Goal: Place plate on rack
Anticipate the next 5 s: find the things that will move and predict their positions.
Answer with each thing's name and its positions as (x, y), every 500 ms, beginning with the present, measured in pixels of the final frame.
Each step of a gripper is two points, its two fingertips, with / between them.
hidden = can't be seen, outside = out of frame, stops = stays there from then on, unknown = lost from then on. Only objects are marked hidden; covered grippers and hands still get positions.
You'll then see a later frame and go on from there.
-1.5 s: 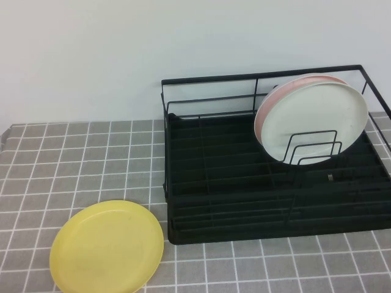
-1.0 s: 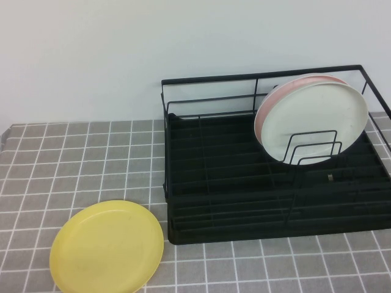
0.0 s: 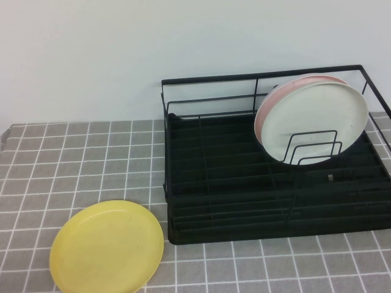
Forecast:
yellow plate: (107, 248) (107, 248) (107, 248) (107, 248) (107, 248) (107, 248) (107, 248) (107, 248) (104, 248) (102, 249) (104, 239)
robot's left gripper: outside outside outside outside (21, 215)/(21, 215) (45, 227)/(45, 227) (49, 249)/(60, 246) (58, 244)/(69, 241) (59, 250)/(67, 247) (58, 253)/(58, 252) (62, 227)/(62, 227)
robot's right gripper: outside outside outside outside (381, 231)/(381, 231) (366, 238)/(366, 238) (367, 243)/(367, 243) (361, 253)/(361, 253) stops

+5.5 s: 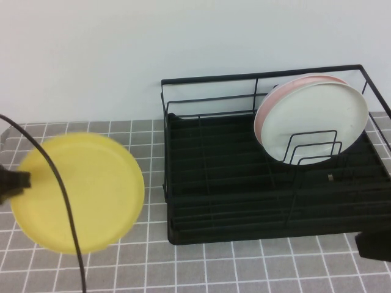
yellow plate: (78, 193) (127, 144) (185, 158) (223, 173) (256, 172) (271, 186) (325, 193) (351, 109) (334, 114) (320, 107) (317, 121)
robot's left gripper: (27, 179)/(27, 179) (60, 138)/(61, 138) (113, 145)/(113, 145) (153, 159)/(153, 159) (174, 147)/(177, 147) (161, 108)/(182, 100) (170, 111)/(171, 112) (49, 165)/(50, 165) (31, 159)/(31, 159) (33, 172)/(34, 172) (32, 173)/(32, 173)
robot's right gripper: (356, 251)/(356, 251) (314, 178)/(328, 177) (293, 166)/(308, 166) (289, 160)/(303, 160) (295, 164)/(299, 162) (307, 188)/(311, 184) (362, 193)/(366, 186) outside (366, 104)/(367, 95) (337, 86)/(337, 78) (335, 103)/(334, 96)

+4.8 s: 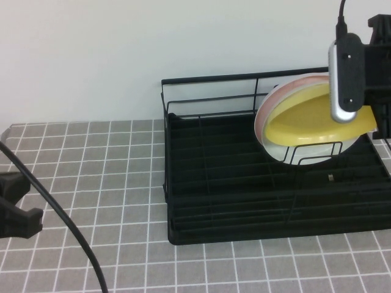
yellow plate: (321, 115) (312, 131) (312, 142) (312, 140) (312, 138) stops
robot's left gripper: (32, 172)/(32, 172) (32, 173)/(32, 173) (32, 174)/(32, 174) (33, 191)/(33, 191) (66, 205)/(66, 205) (75, 200)/(75, 200) (76, 204)/(76, 204) (55, 195)/(55, 195) outside outside outside
robot's right gripper: (339, 98)/(339, 90) (328, 110)/(327, 103) (327, 122)/(326, 92) (385, 27)/(389, 22) outside outside outside outside stops

